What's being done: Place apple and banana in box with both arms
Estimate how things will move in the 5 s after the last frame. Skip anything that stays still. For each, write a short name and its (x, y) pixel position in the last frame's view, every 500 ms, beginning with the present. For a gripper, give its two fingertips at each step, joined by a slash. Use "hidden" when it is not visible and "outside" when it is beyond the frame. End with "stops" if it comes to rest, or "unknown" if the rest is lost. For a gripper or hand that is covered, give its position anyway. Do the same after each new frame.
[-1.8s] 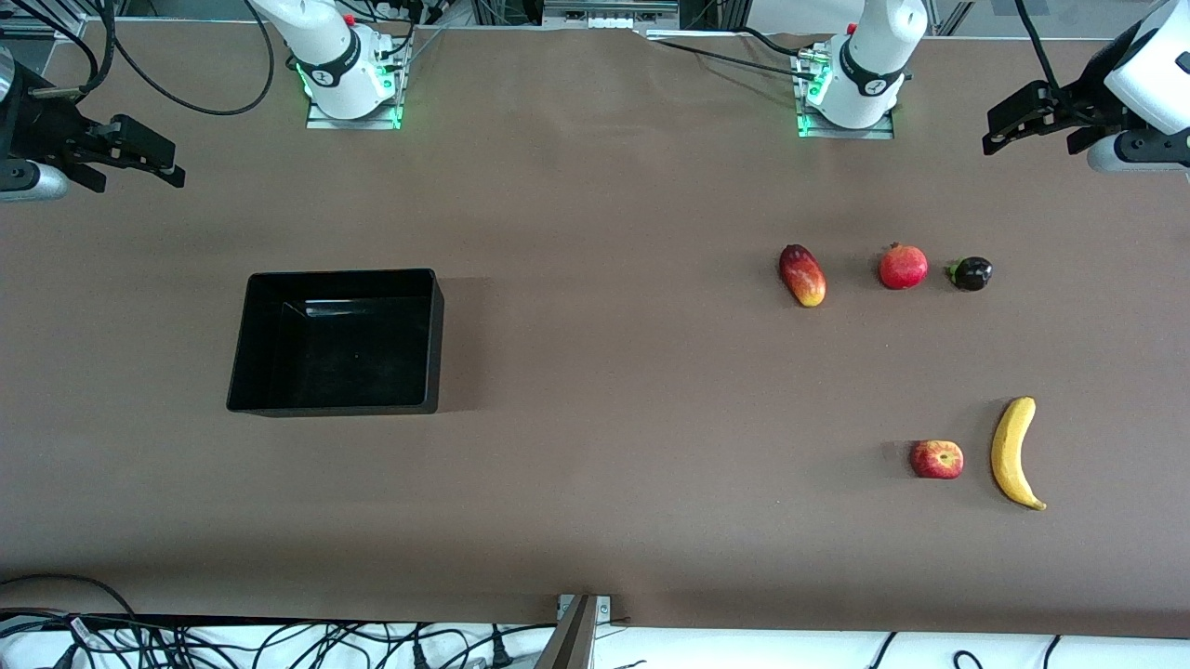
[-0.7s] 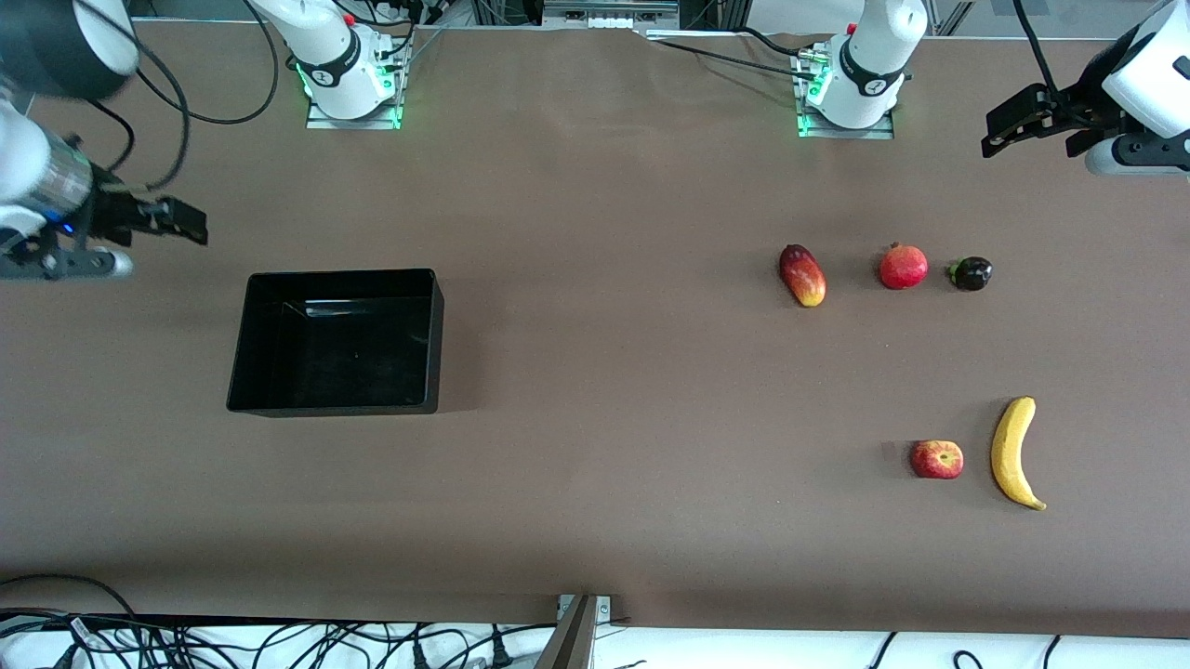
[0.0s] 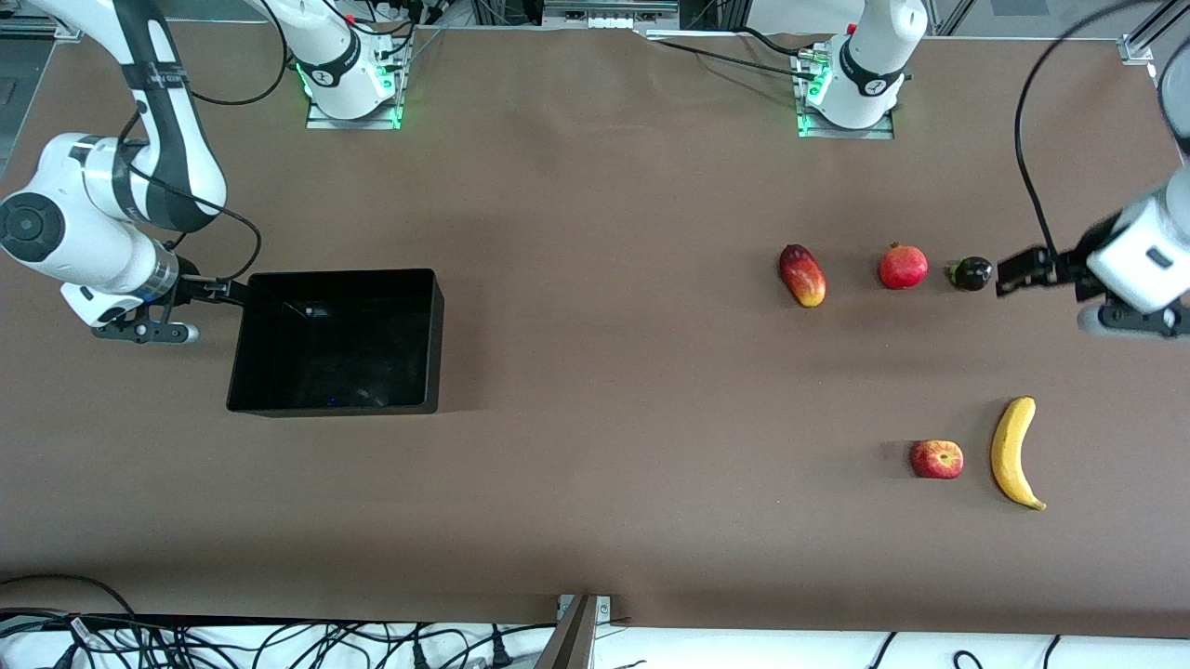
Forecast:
black box: (337, 342) (337, 342) (331, 343) (344, 346) (435, 351) (582, 332) (691, 322) (705, 327) stops
red apple: (937, 459) (937, 459) (937, 459) (937, 459) (937, 459) (937, 459) (937, 457) (937, 417) (838, 375) (743, 336) (694, 323)
robot's left gripper: (999, 288)/(1073, 293) (995, 357)/(1064, 363) (964, 420)/(1024, 430) (937, 449)/(993, 460) (921, 462)/(976, 472) (910, 468)/(961, 476) (917, 472)/(953, 477) (919, 427)/(956, 429) (775, 367)/(812, 358) (731, 360)/(766, 350) (665, 339)/(697, 328)
robot's right gripper: (189, 298)/(243, 302) (205, 311)/(256, 316) (221, 320)/(255, 323) (249, 329)/(252, 330) (329, 337)/(332, 337) (482, 309)/(485, 309) (591, 298)/(594, 298) (604, 306)/(607, 306) (597, 313)/(614, 312) (505, 334)/(559, 335) (350, 327)/(412, 332)

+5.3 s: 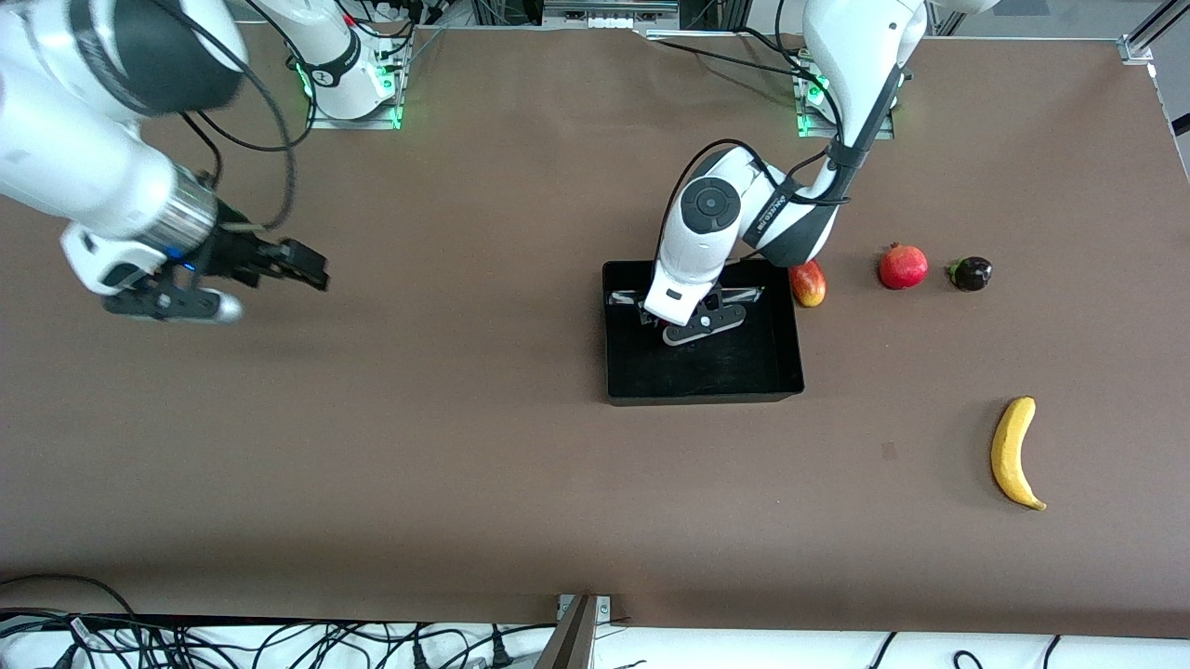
yellow banana: (1013, 453) (1013, 453) (1013, 453) (1013, 453) (1013, 453) (1013, 453) (1013, 453) (1013, 453) (999, 416) (859, 360) (783, 345)
robot's left gripper: (653, 322)/(684, 313) (641, 305)/(671, 294) (637, 307)/(666, 297) (642, 314)/(685, 297) (791, 357)/(850, 345) (980, 417)/(1041, 434) (993, 430)/(1047, 453) (985, 443)/(1017, 457) (978, 409)/(998, 416) (828, 362)/(849, 365) (753, 353)/(773, 355)
robot's right gripper: (263, 283)/(326, 286) (144, 223)/(212, 220) (109, 227)/(180, 222) (122, 242)/(192, 242) (108, 242)/(180, 243) stops

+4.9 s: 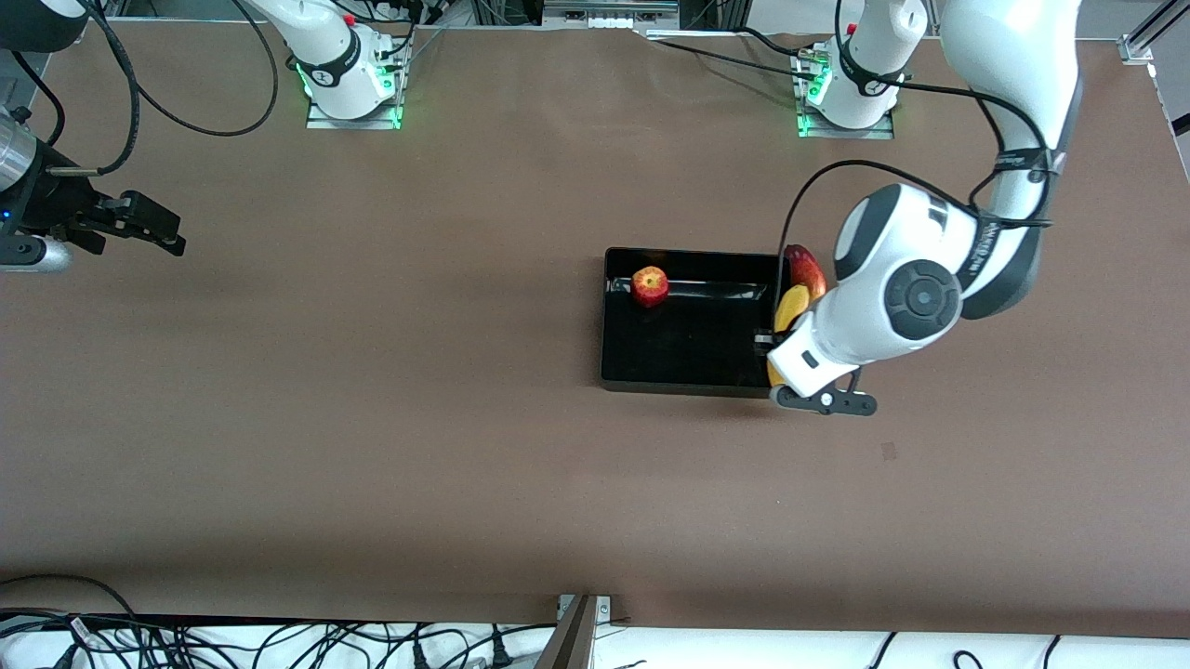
yellow banana: (790, 346) (745, 340) (740, 326) (738, 314) (731, 306) (724, 317) (722, 321) stops
robot's left gripper: (764, 353)/(784, 355) (722, 346)/(740, 348) (714, 330)/(733, 332) (715, 316)/(734, 318) (706, 305)/(724, 307) (701, 320)/(718, 322) (698, 327)/(717, 329) (713, 321)/(764, 322) (926, 277)/(997, 286) (1087, 229)/(1171, 250) (1070, 141)/(1157, 154)

